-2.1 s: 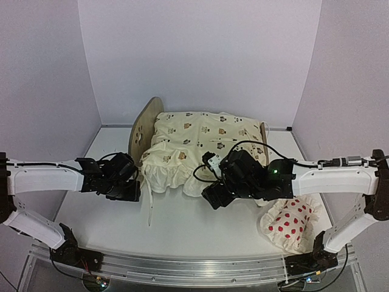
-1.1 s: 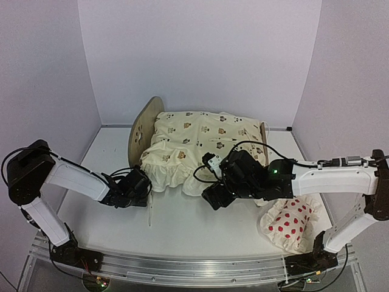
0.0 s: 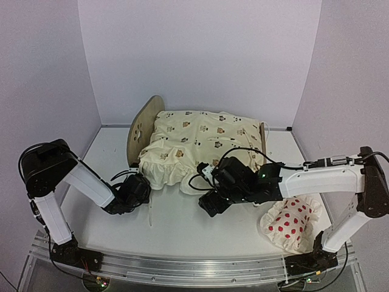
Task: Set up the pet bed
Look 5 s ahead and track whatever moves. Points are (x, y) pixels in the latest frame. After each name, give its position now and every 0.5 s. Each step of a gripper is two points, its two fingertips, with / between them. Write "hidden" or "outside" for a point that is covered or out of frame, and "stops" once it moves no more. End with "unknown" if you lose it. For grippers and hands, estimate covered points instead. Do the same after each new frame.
robot's left gripper: (140, 187)/(140, 187) (135, 190)/(135, 190) (132, 193)/(132, 193) (133, 198)/(133, 198) (133, 208)/(133, 208) (131, 207)/(131, 207) (132, 208)/(132, 208) (133, 209)/(133, 209) (136, 215)/(136, 215) (144, 216)/(144, 216) (151, 218)/(151, 218)
robot's right gripper: (200, 204)/(218, 190) (196, 206)/(214, 193) (193, 209)/(210, 196) (185, 214)/(201, 203) (157, 197)/(171, 188) (146, 176)/(159, 170) (145, 162)/(157, 157) (147, 157)/(161, 153) (149, 167)/(163, 163) (159, 193)/(171, 187) (168, 204)/(180, 199)

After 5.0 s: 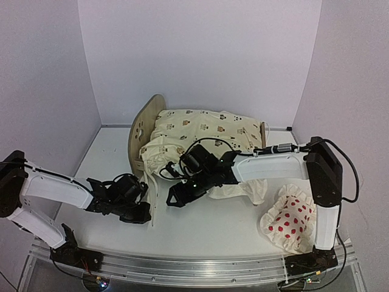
robot's left gripper: (150, 218)/(150, 218) (142, 218)/(142, 218) (138, 214)/(138, 214) (136, 211)/(136, 211) (135, 208)/(135, 208) (145, 212)/(145, 212) (148, 220)/(150, 220) (129, 214)/(152, 214) (121, 211)/(135, 211) (122, 214)/(132, 214) (129, 210)/(129, 210)
robot's right gripper: (168, 204)/(180, 198) (167, 208)/(177, 203) (152, 216)/(159, 212) (135, 209)/(140, 207) (148, 217)/(154, 212) (165, 219)/(171, 213) (174, 224)/(180, 218) (175, 223)/(182, 217) (173, 223)/(180, 216) (172, 223)/(179, 217) (163, 214)/(170, 207)

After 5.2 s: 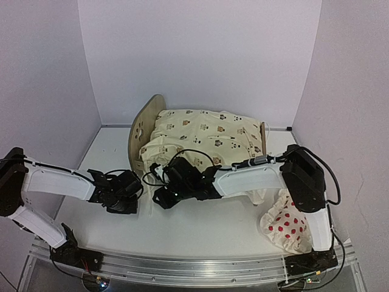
robot's left gripper: (129, 207)/(129, 207) (131, 200)/(131, 200) (130, 197)/(130, 197) (130, 196)/(130, 196) (130, 194)/(130, 194) (143, 180)/(143, 180) (147, 178)/(147, 178) stops
robot's right gripper: (155, 200)/(163, 194) (153, 190)/(163, 186) (151, 181)/(158, 179) (151, 179)/(156, 177) (155, 182)/(155, 182) (155, 185)/(155, 185) (157, 190)/(161, 188) (161, 177)/(163, 176) (158, 176)/(160, 175) (153, 178)/(157, 175) (150, 180)/(157, 176)

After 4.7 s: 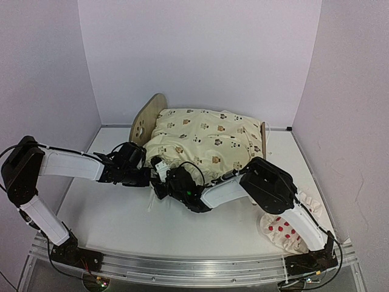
robot's left gripper: (148, 180)/(148, 180) (147, 180)/(147, 180) (147, 179)/(147, 179) (144, 179)/(149, 179) (137, 181)/(149, 181) (147, 197)/(157, 199) (155, 200)/(156, 200) (150, 202)/(150, 202) (143, 202)/(143, 202) (137, 200)/(137, 200) (127, 192)/(127, 192)
robot's right gripper: (151, 179)/(157, 175) (149, 178)/(156, 174) (150, 173)/(152, 172) (155, 177)/(155, 177) (158, 178)/(158, 178) (158, 176)/(158, 176) (160, 178)/(160, 178) (168, 178)/(168, 178) (168, 167)/(168, 167) (162, 156)/(162, 156) (155, 140)/(155, 140)

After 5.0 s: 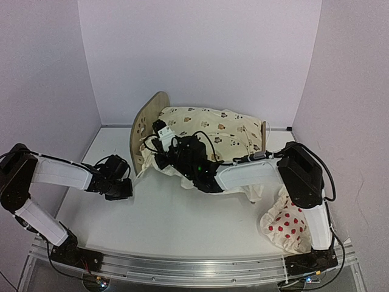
robot's left gripper: (127, 192)/(127, 192) (127, 185)/(127, 185) (131, 177)/(131, 177) (132, 176)/(132, 176) (132, 175)/(132, 175) (133, 175)/(133, 175) (133, 174)/(133, 174) (124, 174)/(128, 173) (112, 175)/(125, 171) (104, 163)/(123, 159) (111, 150)/(129, 148)
robot's right gripper: (155, 140)/(155, 140) (164, 128)/(164, 128) (175, 136)/(175, 136) (182, 161)/(182, 161) (187, 176)/(187, 176) (187, 178)/(187, 178) (186, 183)/(187, 183) (191, 196)/(195, 194) (196, 199)/(205, 194) (198, 199)/(214, 190) (204, 191)/(222, 183)

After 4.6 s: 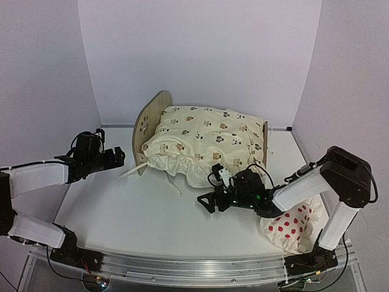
wooden pet bed frame: (199, 147) (199, 147) (199, 147) (199, 147) (185, 153) (174, 156) stops
cream bear-print mattress with ties: (207, 149) (207, 149) (207, 149) (207, 149) (194, 155) (183, 156) stops
robot's left gripper: (103, 159)/(123, 155) (116, 143)/(133, 142) (129, 130)/(141, 130) (137, 130)/(139, 130) (118, 142)/(119, 142) (98, 148)/(107, 147) (81, 123)/(101, 116) (136, 108)/(151, 107) (175, 132)/(186, 135) (174, 149)/(185, 152) (168, 152)/(178, 155)
robot's right gripper: (199, 198)/(215, 189) (209, 185)/(229, 177) (230, 159)/(254, 152) (249, 149)/(274, 145) (241, 146)/(264, 143) (228, 153)/(248, 151) (236, 150)/(241, 150) (264, 170)/(269, 171) (242, 162)/(248, 163) (207, 164)/(213, 163) (237, 157)/(244, 156)

